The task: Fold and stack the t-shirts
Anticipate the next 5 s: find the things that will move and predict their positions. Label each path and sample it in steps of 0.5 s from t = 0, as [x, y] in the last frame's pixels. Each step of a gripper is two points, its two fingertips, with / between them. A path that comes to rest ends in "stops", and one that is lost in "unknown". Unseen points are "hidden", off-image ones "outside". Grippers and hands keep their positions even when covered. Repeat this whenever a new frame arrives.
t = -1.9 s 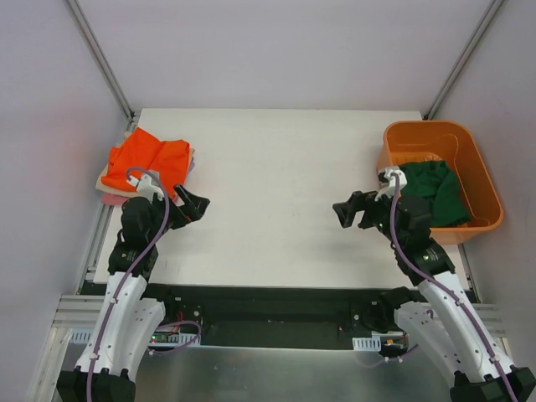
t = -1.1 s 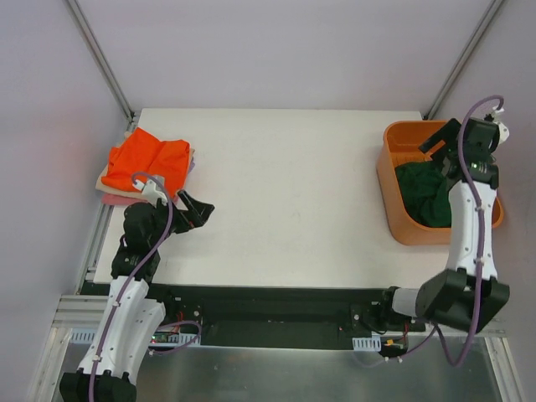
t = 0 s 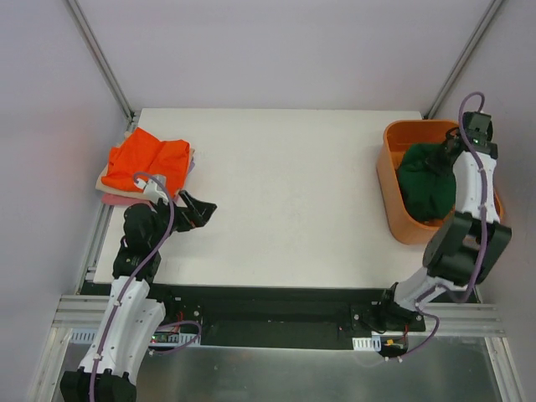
green t-shirt: [430, 183] [366, 154] [281, 191] [293, 211] [295, 213] [295, 213] [293, 213] [286, 214] [299, 193] [286, 220] [310, 202]
robot's left gripper: [193, 208]/[213, 203] [194, 207]/[213, 205] [195, 210]/[214, 206] [198, 217]/[217, 209] [218, 226]/[238, 217] [247, 212]/[256, 209] [248, 211]/[248, 211] [240, 206]/[240, 206] [192, 170]/[192, 170] [140, 167]/[140, 167] [188, 166]/[208, 163]
robot's right gripper: [428, 168]/[429, 169] [366, 132]/[367, 132] [271, 172]/[272, 172] [317, 200]/[346, 206] [309, 220]/[335, 219] [302, 217]/[328, 212] [280, 195]/[302, 186] [312, 189]/[312, 189] [363, 166]/[363, 166] [384, 172]/[385, 172] [357, 102]/[357, 102]

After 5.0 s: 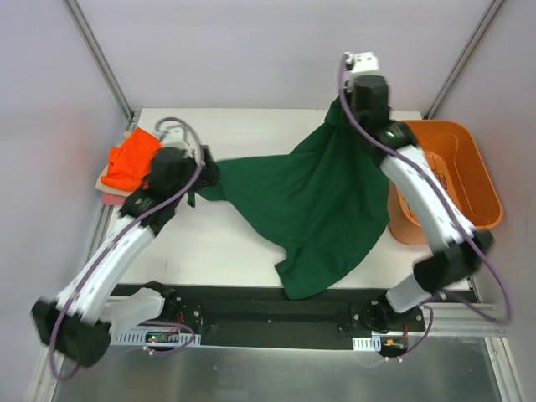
green t-shirt: [312, 201] [297, 203] [297, 203] [297, 197] [297, 182] [297, 182] [297, 182] [297, 183] [295, 188] [290, 193] [289, 194]
robot's left gripper: [189, 171]/[214, 167] [191, 199]/[220, 195] [186, 214]/[214, 206] [182, 215]/[209, 205] [182, 220]/[208, 209] [187, 211]/[198, 202] [192, 209]/[200, 203] [199, 206]/[199, 206] [193, 206]/[193, 206] [182, 211]/[182, 211] [180, 213]/[180, 213]
robot's right gripper: [353, 104]/[354, 104] [311, 143]/[335, 131] [307, 228]/[335, 227] [319, 221]/[344, 228] [327, 189]/[352, 194] [329, 219]/[357, 218] [340, 227]/[369, 228] [343, 231]/[372, 234] [344, 241]/[373, 246] [346, 243]/[374, 251] [347, 251]/[369, 260]

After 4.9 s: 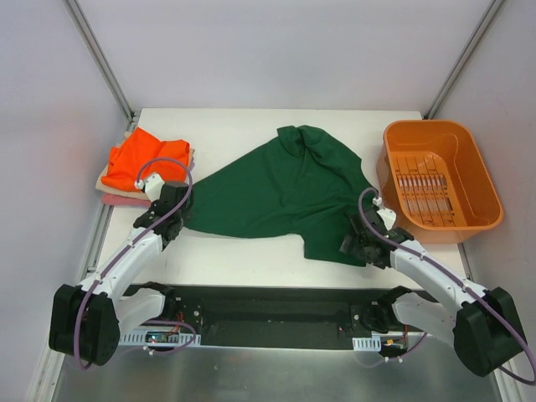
green t-shirt: [289, 194] [288, 194] [285, 181] [290, 174] [307, 205] [295, 232] [285, 231] [283, 233] [282, 240] [282, 246] [281, 248]
robot's left gripper: [180, 213]/[180, 213] [179, 212]/[179, 212] [183, 208]/[183, 208] [150, 132]/[150, 132] [75, 131]/[75, 131] [173, 102]/[173, 102] [206, 160]/[206, 160] [205, 161]/[205, 161] [198, 165]/[198, 165] [195, 171]/[195, 171] [184, 177]/[184, 177]
robot's right gripper: [347, 249]/[371, 259] [349, 254]/[361, 259] [355, 240]/[355, 240] [425, 133]/[425, 133] outside [435, 80]/[435, 80] [353, 143]/[353, 143] [357, 146]/[357, 146] [363, 181]/[363, 181] [363, 204]/[363, 204] [364, 224]/[364, 224]

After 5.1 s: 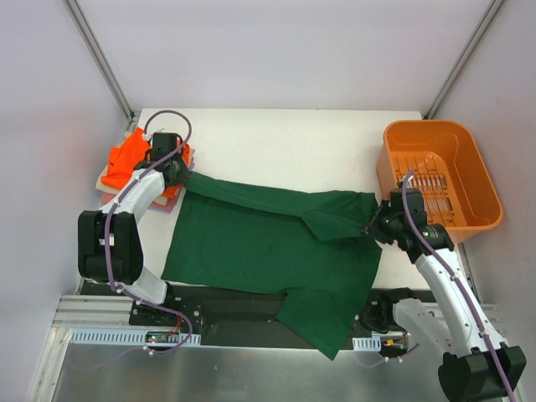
green t-shirt: [281, 249] [281, 250] [282, 249] [283, 247] [285, 235] [287, 224] stops
robot's left gripper: [185, 177]/[185, 177] [179, 189]/[201, 177] [205, 188]/[229, 179] [206, 196]/[229, 187] [208, 184]/[231, 175] [208, 175]/[233, 166] [187, 235]/[213, 223] [179, 246]/[203, 232] [175, 248]/[200, 233] [172, 257]/[196, 241] [178, 268]/[193, 255]
robot's right gripper: [362, 228]/[363, 229] [350, 245]/[371, 254] [329, 218]/[355, 225] [331, 203]/[356, 209] [334, 178]/[358, 184] [328, 182]/[353, 178] [316, 210]/[333, 205] [324, 207]/[326, 207] [319, 207]/[320, 207] [314, 204]/[340, 205] [341, 229]/[370, 234]

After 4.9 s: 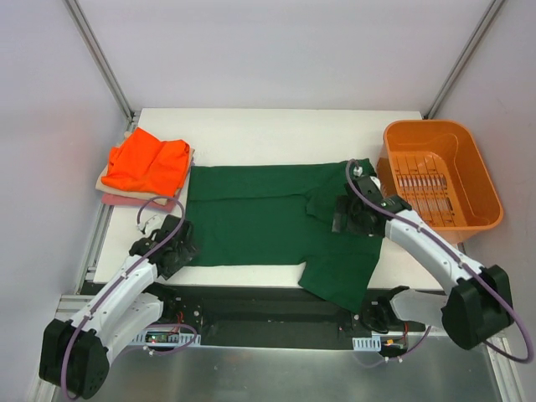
green t-shirt: [287, 224] [287, 224] [287, 224] [287, 224] [288, 225] [288, 223] [286, 212] [285, 203] [284, 199] stops
robot's left gripper: [176, 268]/[193, 254] [181, 265]/[187, 260] [186, 257]/[186, 257] [186, 256]/[186, 256] [186, 256]/[186, 256] [186, 255]/[186, 255] [187, 237]/[187, 237] [186, 217]/[186, 217] [186, 203]/[186, 203] [178, 200]/[197, 184] [187, 201]/[211, 186]
robot's right gripper: [338, 228]/[367, 232] [345, 232]/[374, 237] [339, 253]/[369, 251] [326, 293]/[341, 286] [333, 306]/[343, 302] [345, 295]/[345, 295] [350, 242]/[350, 242] [350, 207]/[350, 207] [349, 189]/[349, 189] [335, 175]/[348, 171] [325, 198]/[352, 200]

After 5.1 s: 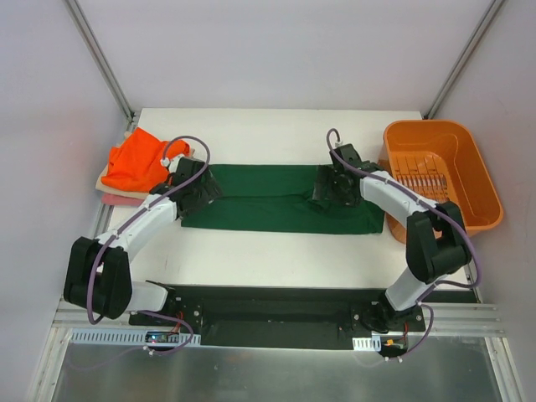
green t-shirt: [283, 199] [283, 199] [283, 199] [283, 199] [276, 198] [271, 204] [270, 205] [269, 206] [269, 206] [270, 205] [273, 204]
robot's left gripper: [193, 208]/[217, 194] [198, 212]/[222, 200] [198, 214]/[222, 202] [218, 183]/[242, 175] [236, 236]/[260, 230] [254, 230]/[279, 226] [217, 267]/[242, 260] [213, 266]/[237, 258] [199, 275]/[218, 267] [212, 270]/[220, 266] [218, 265]/[218, 265]
robot's right gripper: [316, 199]/[342, 204] [300, 192]/[324, 199] [286, 154]/[308, 160] [314, 199]/[338, 206] [303, 156]/[323, 163] [290, 137]/[310, 137] [288, 237]/[309, 228] [281, 259]/[299, 238] [275, 297]/[282, 275] [277, 287]/[283, 274] [279, 276]/[280, 275]

